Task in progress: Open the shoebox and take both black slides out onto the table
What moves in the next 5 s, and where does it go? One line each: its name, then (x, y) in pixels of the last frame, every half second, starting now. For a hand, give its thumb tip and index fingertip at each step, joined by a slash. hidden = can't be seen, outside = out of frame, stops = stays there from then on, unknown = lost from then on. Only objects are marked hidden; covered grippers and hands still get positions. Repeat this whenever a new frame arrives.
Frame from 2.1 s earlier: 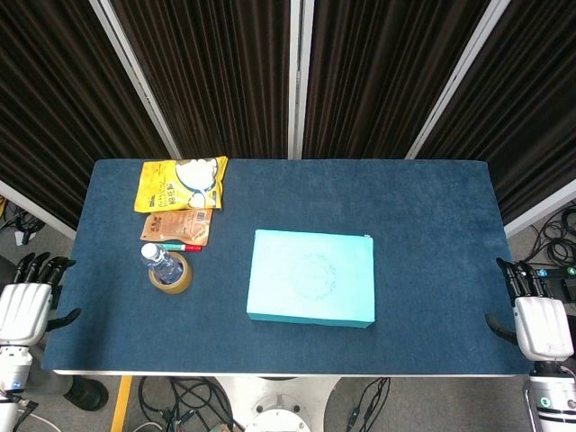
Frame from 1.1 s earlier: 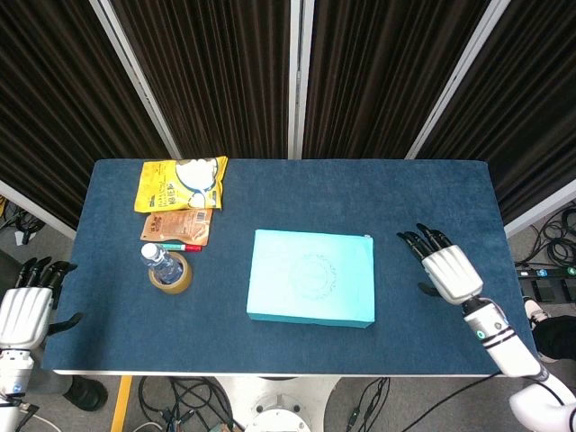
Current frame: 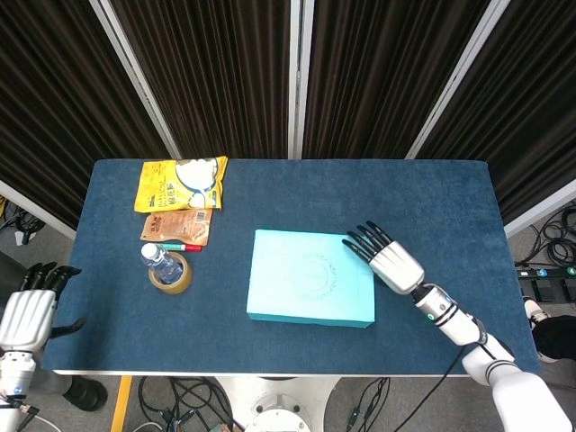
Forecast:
turquoise shoebox: (311, 278) (301, 278) (301, 276) (301, 274) (304, 271) (312, 247) (312, 234) stops
right robot hand: (371, 274)/(342, 240) (367, 283)/(339, 261) (367, 278)/(346, 257) (370, 274)/(352, 247) (378, 257)/(355, 229) (368, 236)/(368, 205) (353, 225)/(373, 186) (377, 240)/(381, 187) (373, 271)/(347, 213) (345, 276)/(318, 231) (326, 277)/(299, 244)

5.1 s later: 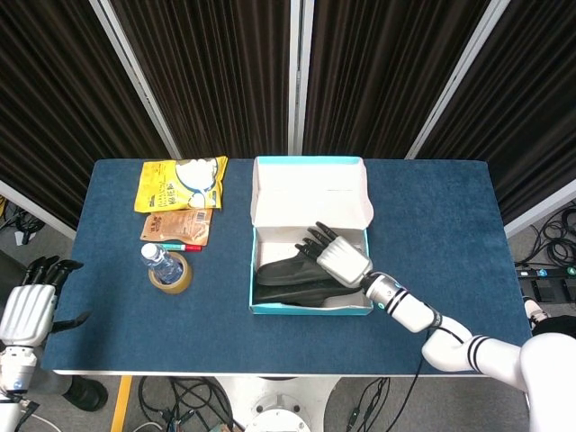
turquoise shoebox: (311, 235) (309, 235) (300, 232) (298, 229) (306, 238) (312, 242) (311, 240) (309, 240) stops
black slide sandal: (311, 266) (307, 257) (297, 251) (294, 254) (299, 263) (308, 266) (321, 250) (372, 232) (429, 244) (415, 237) (403, 240)
black slide sandal: (310, 289) (304, 287) (293, 276) (289, 275) (297, 286) (304, 291) stops
right robot hand: (322, 277)/(295, 246) (311, 270)/(297, 251) (305, 263)/(291, 244) (306, 263)/(291, 242) (310, 270)/(295, 250) (314, 275)/(297, 254) (332, 266)/(314, 242) (393, 254)/(377, 225) (443, 265)/(428, 233) (416, 252)/(403, 226) (399, 255)/(385, 220)

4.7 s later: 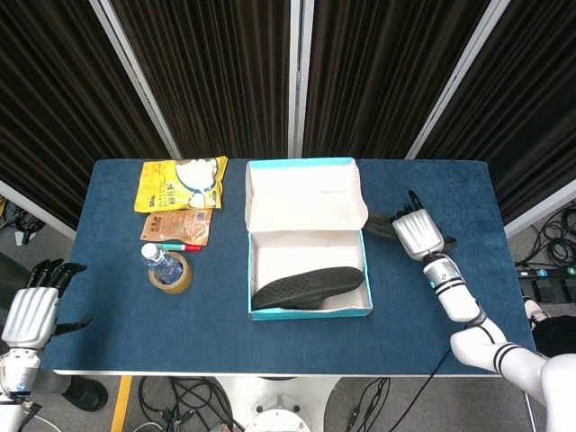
black slide sandal: (407, 231) (400, 247) stops
black slide sandal: (307, 289) (307, 289) (307, 289) (307, 289) (307, 289) (305, 288) (299, 274) (295, 274) (307, 305) (318, 335) (315, 335)
right robot hand: (403, 245)/(391, 220) (397, 262)/(382, 220) (373, 281)/(345, 229) (336, 301)/(299, 259) (339, 301)/(303, 267) (322, 288)/(299, 271) (314, 274)/(291, 257) (313, 274)/(291, 255) (331, 306)/(308, 283) (343, 336)/(316, 310) (326, 337)/(294, 305)

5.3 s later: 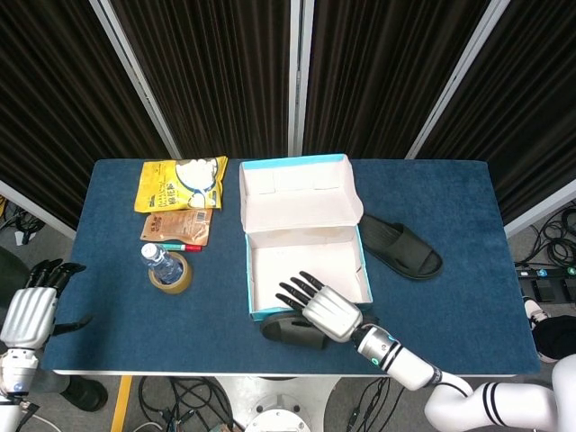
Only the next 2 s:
black slide sandal: (318, 329) (315, 325) (355, 313) (378, 323) (383, 328)
right robot hand: (311, 334)/(275, 295) (320, 329)/(274, 277) (360, 312)/(328, 258) (392, 316)/(371, 261) (414, 321)/(393, 261)

